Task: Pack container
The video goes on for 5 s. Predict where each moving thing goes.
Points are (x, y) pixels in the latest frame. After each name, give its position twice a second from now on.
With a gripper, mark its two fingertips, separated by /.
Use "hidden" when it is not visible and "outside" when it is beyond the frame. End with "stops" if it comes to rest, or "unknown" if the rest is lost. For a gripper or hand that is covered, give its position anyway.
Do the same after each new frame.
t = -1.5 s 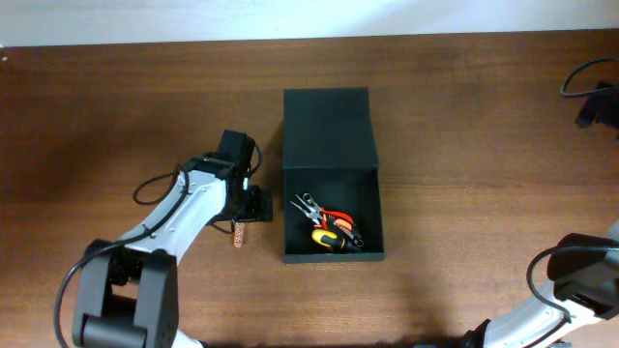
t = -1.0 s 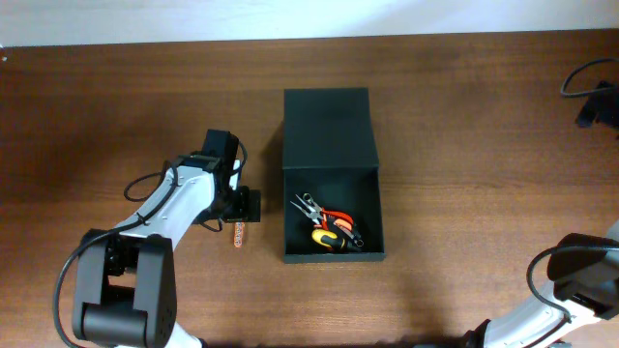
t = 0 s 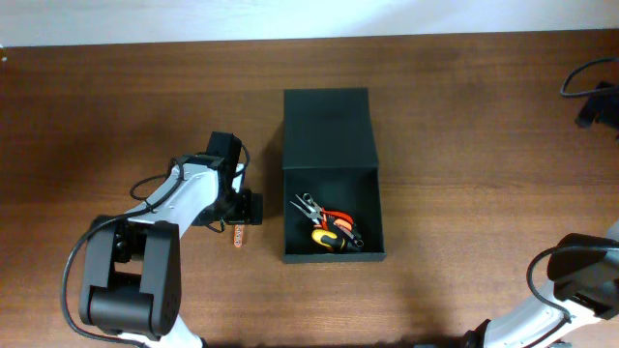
orange socket rail: (239, 221) (239, 221) (239, 221) (239, 221) (239, 221) (238, 209) (252, 160) (331, 152) (339, 182) (334, 201) (335, 204)
robot's left gripper: (213, 224)/(256, 223) (219, 224)/(262, 224) (223, 222)/(258, 222) (233, 218)/(249, 218) (238, 217)/(245, 217) (238, 215)/(244, 215) (242, 127)/(249, 128) (335, 139)/(340, 143) (342, 178)/(346, 182) (337, 196)/(341, 200) (339, 200)/(343, 205)

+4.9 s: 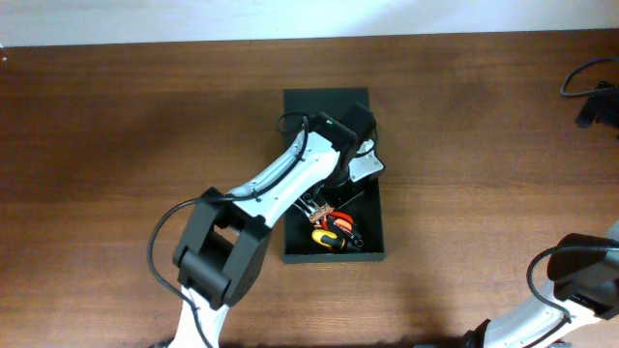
robot's left gripper: (339, 200)/(342, 204) (336, 193)/(348, 208) (335, 159)/(358, 182) (275, 46)/(326, 75) (165, 68)/(219, 58) (214, 97)/(233, 89) (243, 128)/(243, 128) (244, 127)/(244, 127) (257, 139)/(257, 139) (274, 141)/(274, 141) (289, 143)/(289, 143)
robot's right gripper: (583, 126)/outside (583, 126)/outside (583, 126)/outside (583, 126)/outside (577, 105)/outside (522, 97)/(542, 109) (457, 120)/(457, 120) (403, 140)/(403, 140) (392, 142)/(392, 142) (384, 147)/(384, 147) (384, 148)/(384, 148)

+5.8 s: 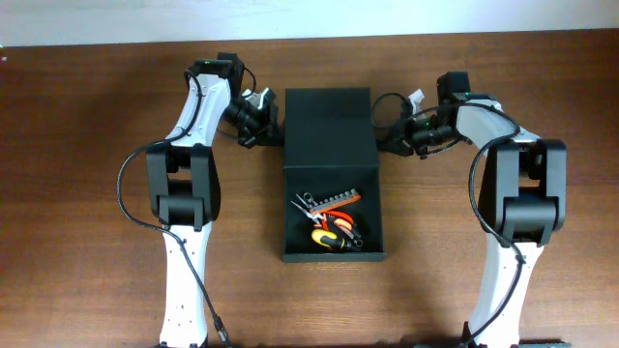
robot's left gripper: (289, 142)/(289, 142) (289, 142)/(289, 142) (292, 134)/(292, 134) (281, 121)/(281, 121) (274, 124)/(274, 124) (255, 136)/(255, 136) (267, 148)/(267, 148) (279, 142)/(279, 142) (288, 149)/(288, 149) stops
robot's right gripper: (375, 144)/(375, 144) (372, 140)/(372, 140) (368, 126)/(368, 126) (380, 112)/(380, 112) (381, 112)/(381, 112) (392, 136)/(392, 136) (387, 141)/(387, 141) (386, 142)/(387, 142) (379, 144)/(379, 144) (376, 139)/(376, 139) (377, 138)/(377, 138)

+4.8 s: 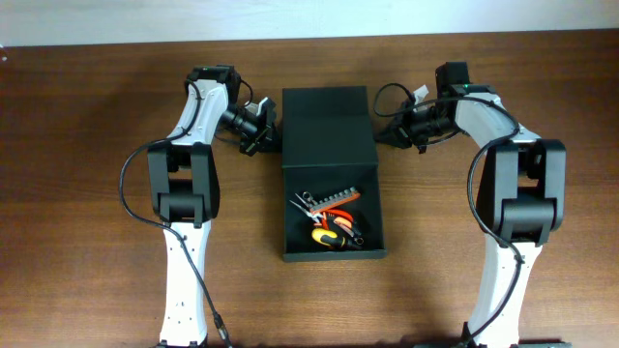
dark box with hinged lid: (332, 174) (332, 174) (331, 173) (331, 170) (333, 148) (335, 150) (336, 153) (336, 171) (334, 212) stops
robot's left gripper: (292, 149)/(292, 149) (292, 149)/(292, 149) (294, 147)/(294, 147) (298, 141)/(298, 141) (300, 126)/(300, 126) (300, 109)/(300, 109) (301, 95)/(301, 95) (311, 86)/(311, 86) (327, 89)/(327, 89) (276, 83)/(276, 83) (231, 123)/(231, 123)
robot's right gripper: (376, 138)/(376, 138) (375, 143)/(376, 143) (370, 140)/(370, 140) (363, 132)/(363, 132) (364, 110)/(364, 110) (364, 110)/(364, 110) (370, 106)/(370, 106) (376, 130)/(376, 130) (371, 150)/(371, 150) (425, 174)/(425, 174) (473, 190)/(475, 190)

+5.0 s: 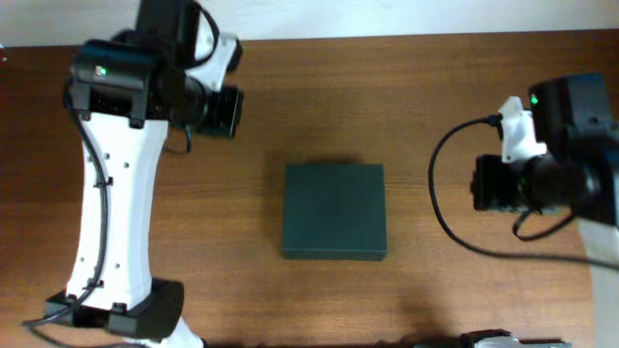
robot's left gripper: (231, 123)/(231, 123) (206, 191)/(206, 191) (210, 232)/(210, 232) (219, 255)/(221, 255) (194, 248)/(246, 251) stops
robot's right gripper: (473, 190)/(475, 190) (484, 257)/(487, 257) (480, 264)/(483, 264) (483, 262)/(508, 262) (464, 253)/(526, 254) (465, 255)/(527, 256) (465, 255)/(527, 256) (468, 218)/(531, 219) (481, 186)/(548, 183) (469, 157)/(531, 151) (465, 178)/(525, 171)

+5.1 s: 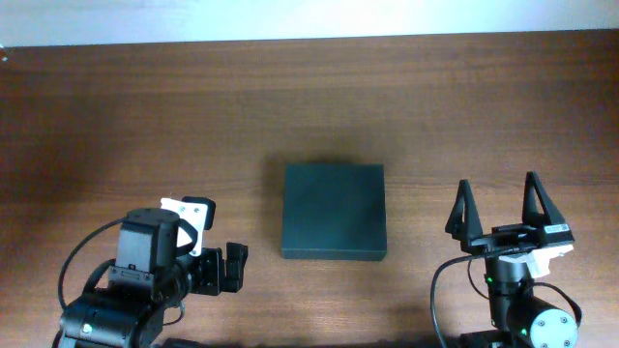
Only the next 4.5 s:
robot's left gripper: (194, 248)/(247, 251) (194, 248)/(247, 251) (194, 248)/(247, 251) (194, 248)/(247, 251) (194, 248)/(247, 251) (194, 248)/(247, 251) (194, 248)/(247, 251) (194, 248)/(247, 251) (181, 225)/(237, 231) (160, 193)/(222, 208)
robot's right gripper: (466, 181)/(526, 174) (473, 184)/(533, 182) (470, 191)/(529, 189) (463, 194)/(519, 192) (450, 200)/(501, 199) (442, 208)/(491, 207) stops

